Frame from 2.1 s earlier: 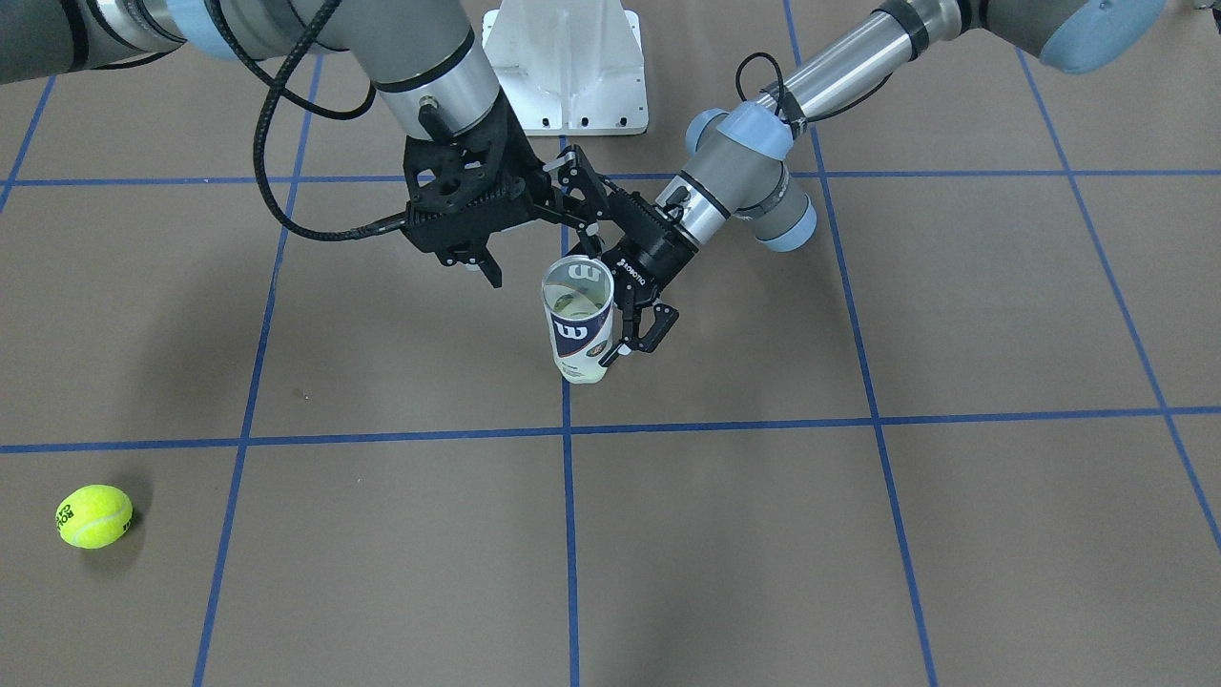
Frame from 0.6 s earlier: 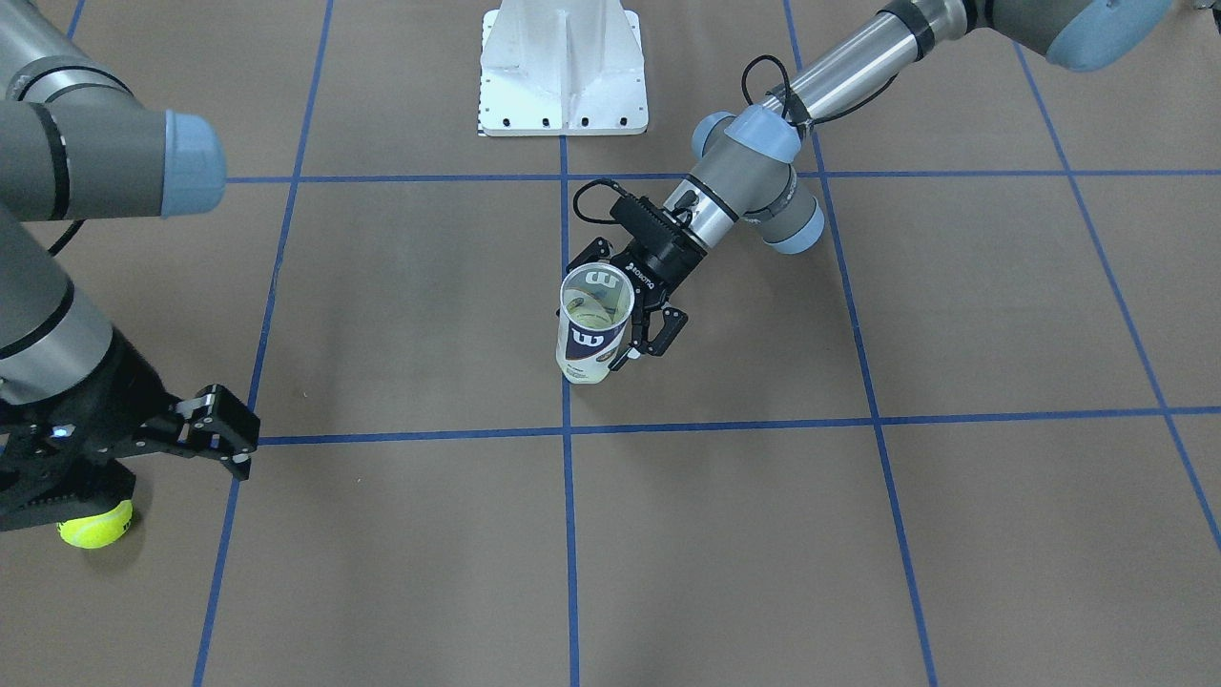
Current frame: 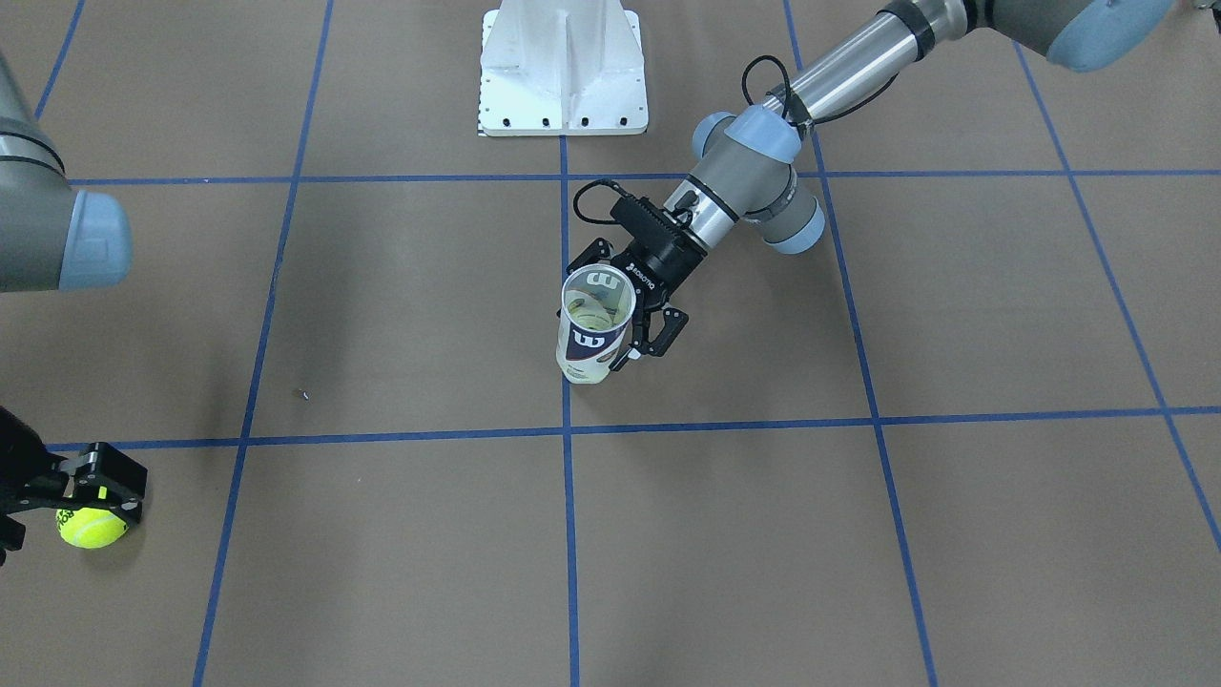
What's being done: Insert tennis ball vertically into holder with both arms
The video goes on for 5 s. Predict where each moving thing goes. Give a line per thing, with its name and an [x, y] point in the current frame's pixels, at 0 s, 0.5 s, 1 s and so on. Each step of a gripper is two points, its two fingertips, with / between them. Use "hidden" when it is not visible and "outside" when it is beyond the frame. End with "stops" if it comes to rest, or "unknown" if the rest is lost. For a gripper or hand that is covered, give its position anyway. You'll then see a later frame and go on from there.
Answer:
yellow tennis ball: [94, 515] [94, 515] [94, 515] [94, 515] [94, 515] [94, 515] [88, 519] [60, 540] [44, 549] [41, 548] [128, 514]
robot's right gripper: [114, 521]/[8, 545] [86, 519]/outside [88, 521]/outside [115, 513]/[25, 534] [130, 504]/[43, 524] [134, 500]/[48, 520] [125, 505]/[62, 520] [98, 525]/[34, 539] [71, 537]/[5, 553] [81, 525]/[13, 542] [151, 505]/[84, 521]

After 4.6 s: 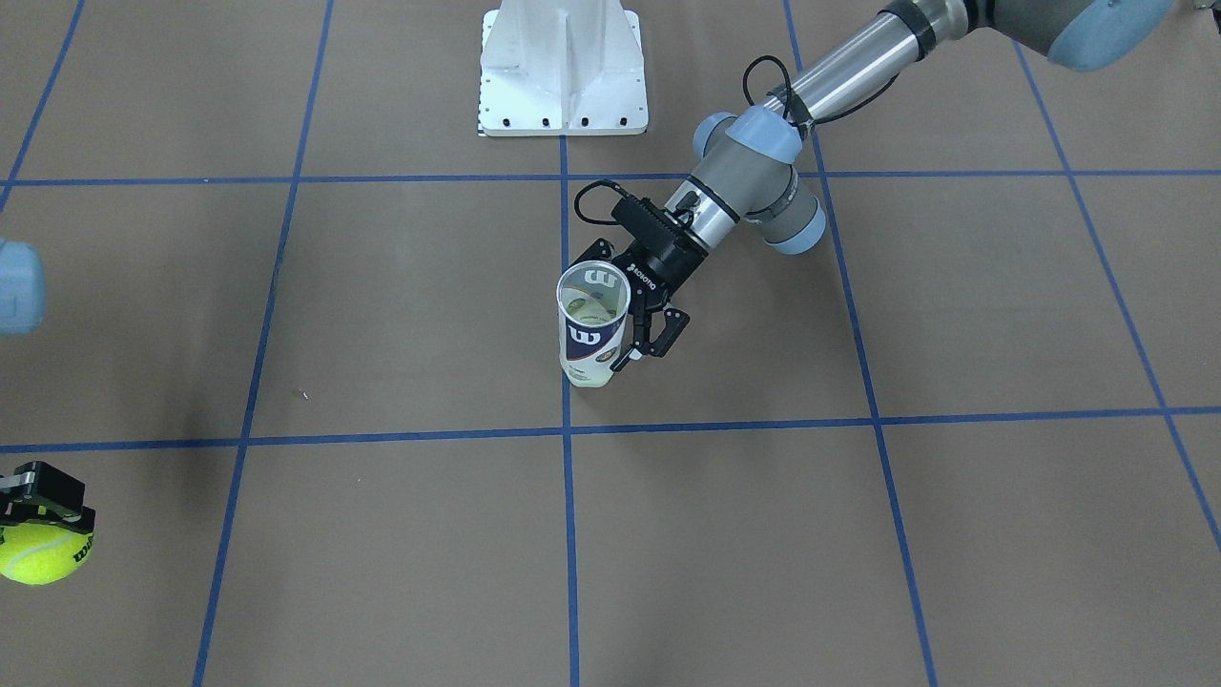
yellow tennis ball: [40, 548] [143, 509] [256, 456] [387, 377] [483, 325] [561, 286] [569, 284] [578, 282] stops
robot's right gripper: [87, 523]/[18, 540] [167, 499]/[100, 515] [306, 435]/[242, 451] [425, 356]/[363, 375] [533, 301]/[471, 322] [592, 273]/[531, 293] [607, 264]/[547, 284] stops

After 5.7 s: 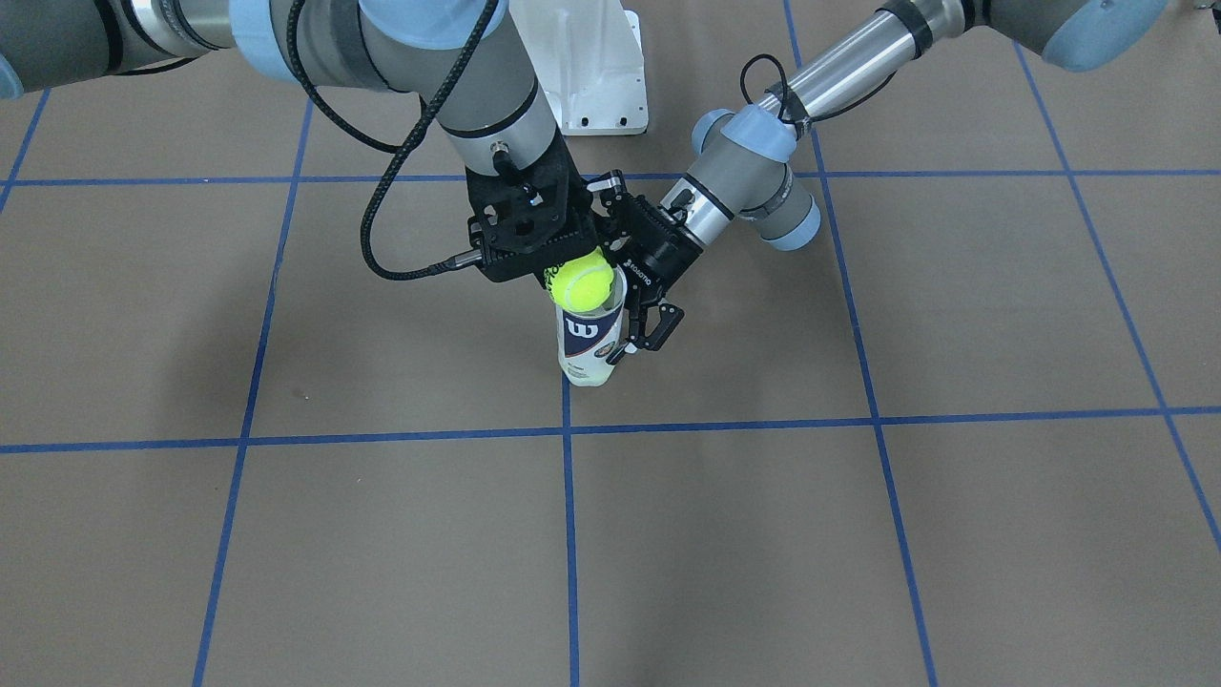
yellow tennis ball: [580, 279] [585, 277] [587, 298] [588, 317] stops
robot's left gripper: [606, 362]/[560, 314] [608, 363]/[561, 316] [609, 364]/[562, 317] [610, 366]/[563, 318] [612, 367]/[565, 320] [624, 369]/[577, 323] [638, 365]/[592, 318] [638, 351]/[593, 303] [675, 330]/[630, 281] [792, 373]/[734, 325] [1001, 422]/[923, 384]
robot's right gripper: [609, 265]/[550, 283] [613, 263]/[555, 281] [616, 261]/[557, 279] [626, 252]/[544, 278] [627, 248]/[545, 275] [623, 238]/[539, 266] [606, 226]/[517, 256] [599, 230]/[508, 260] [576, 246]/[483, 273] [500, 278]/[407, 300] [374, 335]/[279, 343]

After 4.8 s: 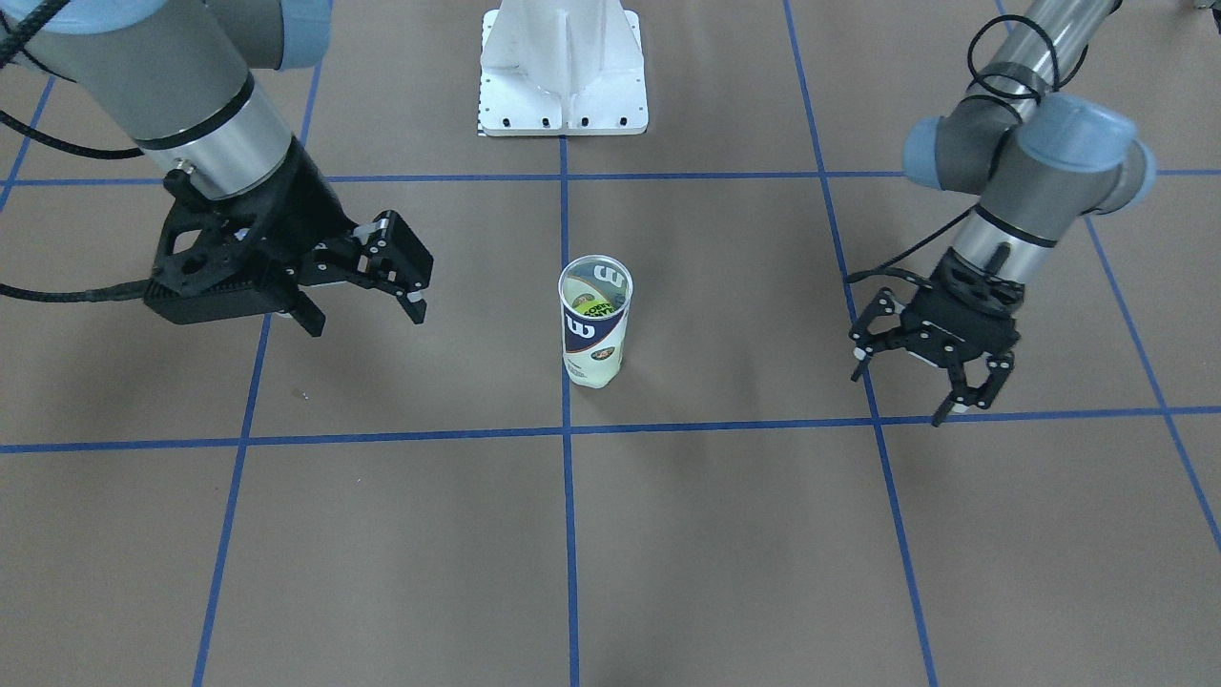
robot's left gripper: [928, 419]/[856, 378] [1168, 409]/[1079, 383] outside/[1216, 355] outside outside outside outside outside outside outside outside
robot's right gripper: [414, 318]/[320, 330] [299, 363]/[205, 363] [194, 388]/[96, 390] outside outside outside outside outside outside outside outside

